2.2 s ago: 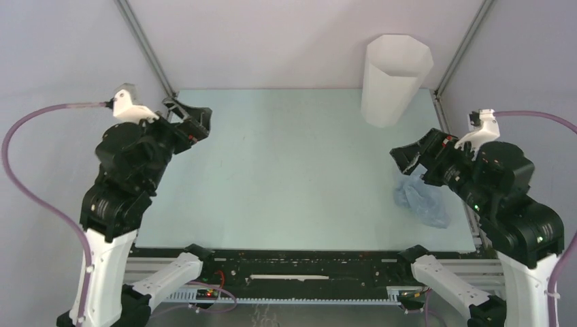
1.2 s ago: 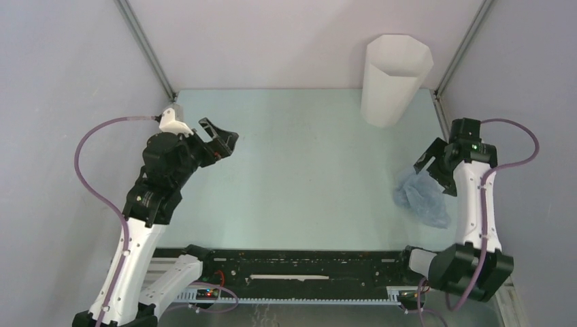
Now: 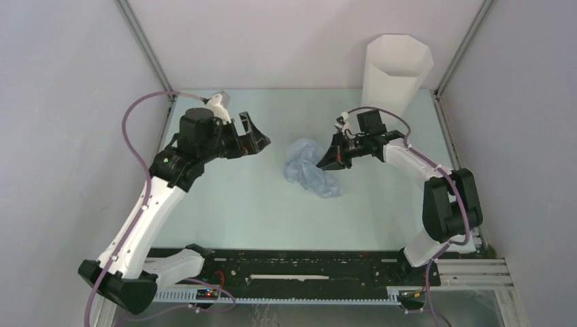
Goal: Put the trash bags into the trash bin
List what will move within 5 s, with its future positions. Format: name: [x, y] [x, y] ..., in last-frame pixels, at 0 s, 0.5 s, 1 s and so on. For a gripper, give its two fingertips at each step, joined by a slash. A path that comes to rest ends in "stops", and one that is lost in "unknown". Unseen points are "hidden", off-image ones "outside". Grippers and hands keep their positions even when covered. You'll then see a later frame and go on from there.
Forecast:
blue plastic trash bag: [309, 168] [305, 170] [305, 159] [309, 151] [322, 145] [327, 150] [331, 147] [335, 145] [337, 144] [333, 143] [328, 147]
robot's left gripper: [246, 144]/[269, 140] [271, 181]/[287, 174] [269, 167]/[279, 165] [270, 153]/[276, 148] [279, 143]/[279, 143] [293, 154]/[305, 154] [309, 160]/[328, 177] [307, 146]/[327, 162] [287, 157]/[304, 176] [305, 144]/[318, 158] [310, 132]/[315, 136]
robot's right gripper: [316, 168]/[316, 168] [309, 166]/[309, 166] [303, 153]/[303, 153] [303, 141]/[303, 141] [320, 134]/[320, 134] [324, 135]/[324, 135] [326, 133]/[326, 133] [330, 130]/[330, 130] [335, 126]/[335, 126] [333, 127]/[333, 127] [328, 131]/[328, 131]

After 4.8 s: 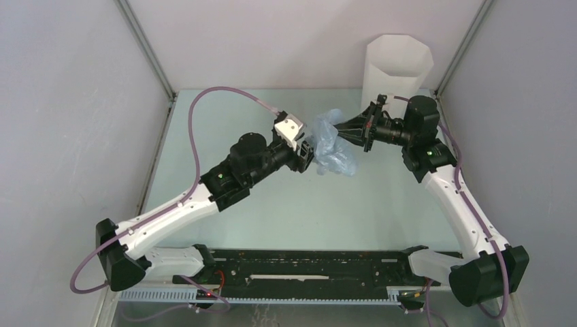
blue plastic trash bag: [331, 145] [320, 154] [304, 183] [310, 192] [314, 184] [314, 171] [301, 173] [286, 181] [299, 171] [328, 137] [320, 168]
robot's left gripper: [305, 134]/[320, 147] [301, 140]/[301, 140] [283, 159]/[283, 159] [293, 155]/[293, 155] [296, 154]/[296, 154] [285, 151]/[289, 150] [289, 148]/[289, 148] [289, 151]/[289, 151] [284, 146]/[289, 149] [272, 152]/[283, 141] [279, 193]/[285, 169]
robot's right gripper: [329, 129]/[329, 129] [336, 135]/[338, 144] [336, 170]/[350, 175] [307, 177]/[319, 174] [308, 168]/[313, 167] [328, 151]/[328, 151] [317, 153]/[329, 153] [316, 156]/[329, 157] [325, 160]/[325, 160] [342, 122]/[342, 122] [334, 145]/[334, 145]

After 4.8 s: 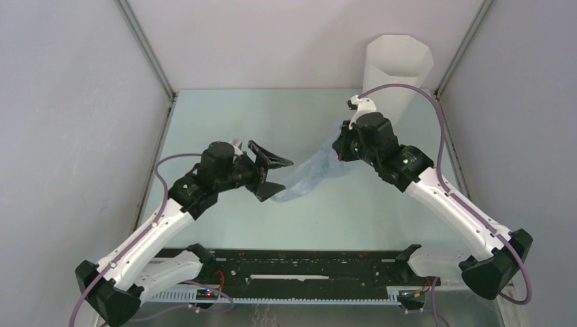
blue plastic trash bag: [321, 167] [317, 171] [319, 170] [323, 170] [321, 176] [318, 180] [305, 182] [263, 82] [272, 168] [283, 84] [291, 125]
robot's left gripper: [284, 185]/[291, 163] [271, 205]/[276, 182] [276, 201]/[286, 184] [274, 185]/[291, 186] [277, 188]/[295, 193] [285, 200]/[285, 200] [263, 194]/[263, 194] [242, 83]/[242, 83] [255, 202]/[255, 202] [218, 60]/[218, 60] [254, 207]/[254, 207]
robot's right gripper: [334, 145]/[334, 145] [336, 145]/[336, 145] [338, 145]/[338, 145] [340, 147]/[340, 147] [339, 149]/[339, 149] [339, 151]/[339, 151] [337, 181]/[337, 181] [307, 94]/[307, 94] [328, 198]/[328, 198] [333, 85]/[333, 85] [341, 216]/[341, 216]

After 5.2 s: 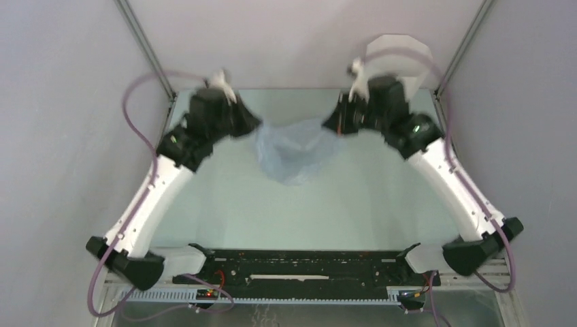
blue plastic trash bag: [295, 150] [293, 121] [297, 139] [288, 99] [287, 160] [289, 140] [284, 151] [286, 148] [283, 151] [280, 157] [276, 159]
robot's left gripper: [262, 123]/[262, 123] [243, 125]/[243, 125] [255, 116]/[255, 116] [237, 116]/[237, 116] [261, 169]/[261, 169] [242, 135]/[245, 134] [228, 172]/[253, 164] [224, 196]/[245, 189] [235, 178]/[235, 178] [227, 165]/[227, 165] [229, 164]/[229, 164]
robot's right gripper: [323, 127]/[323, 127] [334, 150]/[334, 150] [327, 131]/[327, 131] [342, 136]/[342, 136] [328, 173]/[328, 173] [328, 146]/[328, 146] [315, 147]/[315, 147] [311, 139]/[311, 139] [311, 146]/[323, 151] [362, 129]/[381, 140] [428, 88]/[441, 107]

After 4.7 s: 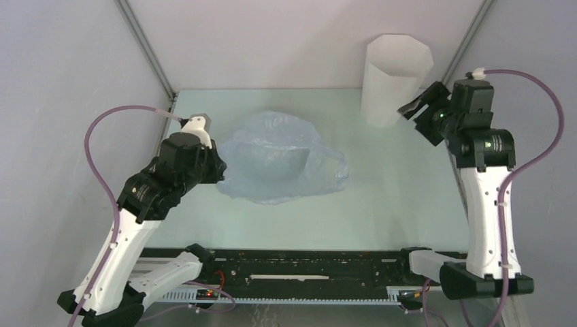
blue plastic trash bag: [279, 160] [273, 158] [271, 152] [270, 153] [276, 158] [268, 168] [259, 173] [253, 176] [250, 176] [246, 173] [240, 169]
white trash bin: [394, 79] [394, 79] [394, 79] [388, 80] [360, 115] [343, 143] [334, 153] [329, 156] stops
robot's left gripper: [226, 164]/[226, 164] [231, 162]/[231, 162] [237, 146]/[237, 146] [236, 146]/[236, 146] [222, 161]/[222, 161] [217, 168]/[217, 168] [208, 169]/[208, 169] [202, 164]/[202, 164] [209, 163]/[209, 163] stops
robot's right gripper: [402, 110]/[418, 126] [430, 65]/[442, 83] [416, 73]/[429, 83] [418, 83]/[418, 83] [395, 116]/[395, 116] [375, 142]/[375, 142] [363, 147]/[369, 147] [359, 134]/[383, 133] [326, 197]/[345, 190] [283, 208]/[305, 197] [270, 209]/[290, 196]

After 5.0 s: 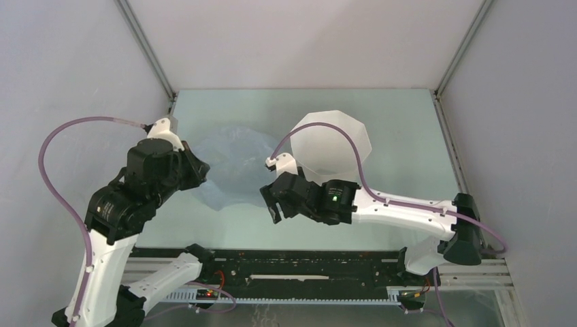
blue plastic trash bag: [240, 169] [236, 169] [229, 161] [249, 139] [303, 140] [333, 138] [329, 146] [332, 144] [346, 131] [361, 126] [355, 131]
robot's left gripper: [208, 164]/[208, 164] [209, 165]/[209, 165] [206, 156]/[206, 156] [263, 77]/[263, 77] [367, 63]/[367, 63] [379, 48]/[379, 48] [288, 77]/[306, 73] [230, 154]/[246, 156] [297, 139]/[302, 138] [336, 117]/[336, 117] [323, 159]/[325, 159]
robot's right gripper: [270, 209]/[291, 196] [275, 209]/[295, 195] [259, 186]/[259, 186] [334, 140]/[334, 140] [388, 155]/[388, 155] [423, 143]/[423, 143] [411, 143]/[411, 143] [406, 134]/[406, 134] [402, 131]/[402, 131] [391, 128]/[391, 128] [380, 128]/[380, 128]

